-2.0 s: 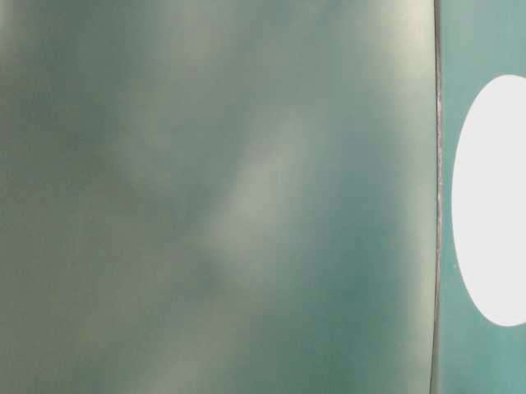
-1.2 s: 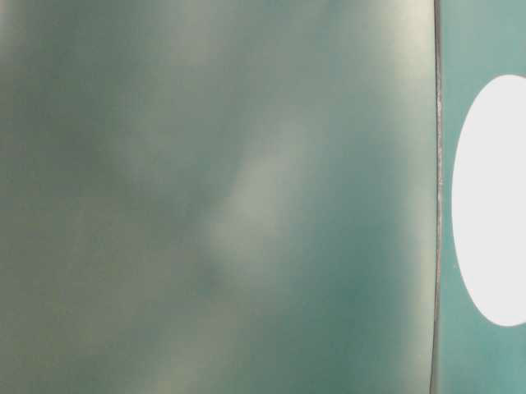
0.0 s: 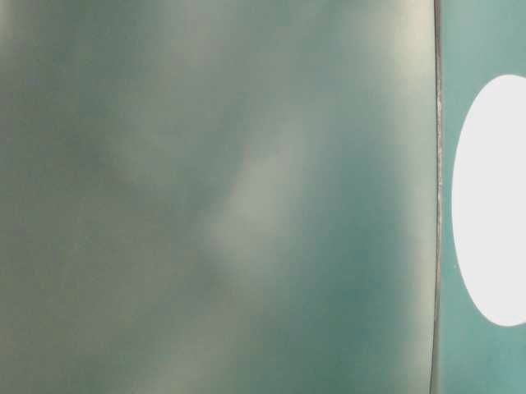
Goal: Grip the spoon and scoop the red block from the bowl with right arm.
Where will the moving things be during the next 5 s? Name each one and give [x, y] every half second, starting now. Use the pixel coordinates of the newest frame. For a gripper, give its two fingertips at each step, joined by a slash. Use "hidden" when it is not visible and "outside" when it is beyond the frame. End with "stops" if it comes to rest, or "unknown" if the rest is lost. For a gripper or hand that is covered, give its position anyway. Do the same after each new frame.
red plastic spoon: hidden hidden hidden hidden hidden hidden hidden hidden hidden [326, 71] [358, 106]
black robot gripper: outside outside outside outside outside outside outside outside outside [293, 26]/[299, 27] [333, 76]/[323, 82]

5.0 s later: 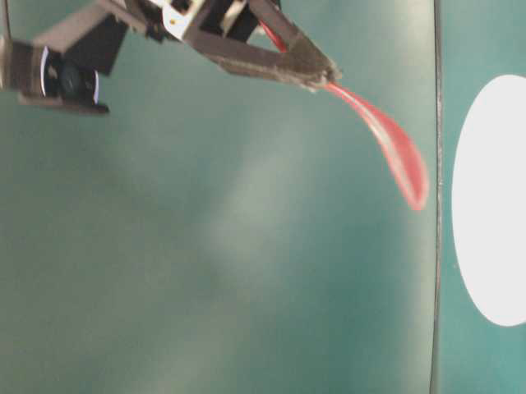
red plastic spoon: [358, 107] [375, 149] [384, 129] [447, 113] [476, 115] [482, 143] [463, 214] [445, 225] [407, 182] [360, 96] [323, 25]
black robot gripper: [334, 77]/[324, 84] [349, 121]/[340, 128] [358, 106]/[353, 112] [419, 94]/[416, 100] [455, 100]/[452, 105] [467, 126]/[464, 133] [448, 183]/[443, 190] [429, 188]/[423, 195] [405, 176]/[399, 183] outside outside

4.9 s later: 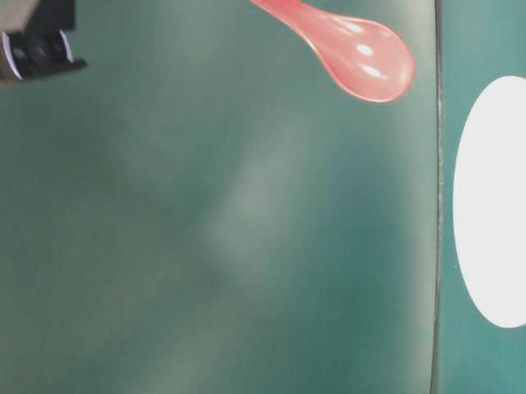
red plastic spoon: [321, 28] [342, 10] [510, 5] hidden hidden hidden hidden hidden hidden hidden hidden

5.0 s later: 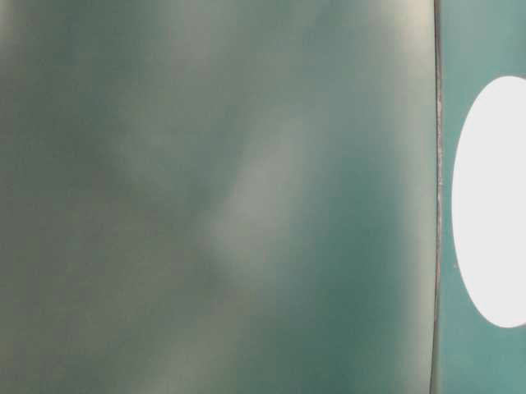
red plastic spoon: hidden hidden hidden hidden hidden hidden hidden [412, 22] [351, 55] [377, 92] [432, 118]
black robot gripper: outside outside outside outside outside outside outside outside outside [362, 85]/[353, 93] [403, 98]/[395, 107]

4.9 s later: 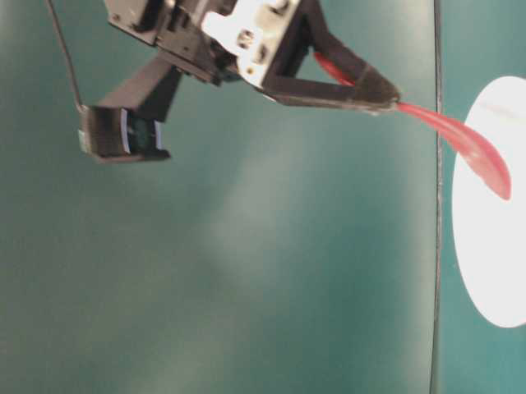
red plastic spoon: [428, 118] [461, 115] [480, 128] [482, 156] [466, 196] [447, 215] [437, 224] [438, 220] [432, 205] [415, 183] [430, 132]
red-orange block: hidden hidden hidden hidden [517, 296] [505, 300] [492, 302] [495, 295] [486, 281] [455, 262] [459, 209]
black robot gripper: [399, 98]/[390, 107] [431, 98]/[425, 106] [455, 112]/[450, 119] [462, 142]/[458, 148] [444, 180]/[441, 185] [421, 199]/[418, 203] [411, 207]/[408, 212] [414, 203]/[410, 209] [409, 188]/[405, 193] [395, 161]/[389, 166] [413, 106]/[406, 111]

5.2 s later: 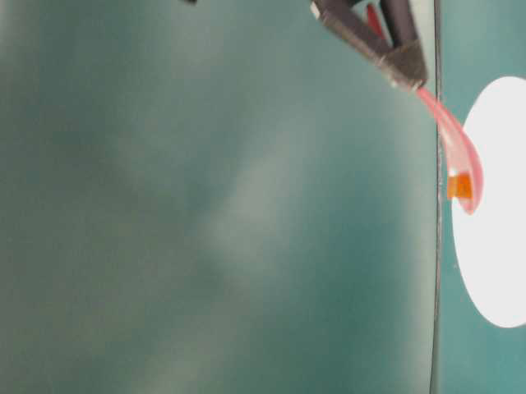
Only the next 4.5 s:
red plastic spoon: [436, 112] [421, 106] [363, 148] [311, 163] [280, 153] [276, 152] [274, 151] [272, 150] stops
red-orange block: [460, 186] [438, 182] [376, 224] [323, 241] [290, 232] [286, 231] [284, 230] [281, 229] stops
black robot gripper: [421, 84]/[413, 88] [407, 79]/[399, 82] [344, 123]/[349, 121] [291, 139]/[301, 136] [258, 129]/[270, 126] [254, 127]/[266, 125] [252, 126]/[264, 124] [249, 125]/[261, 123] stops

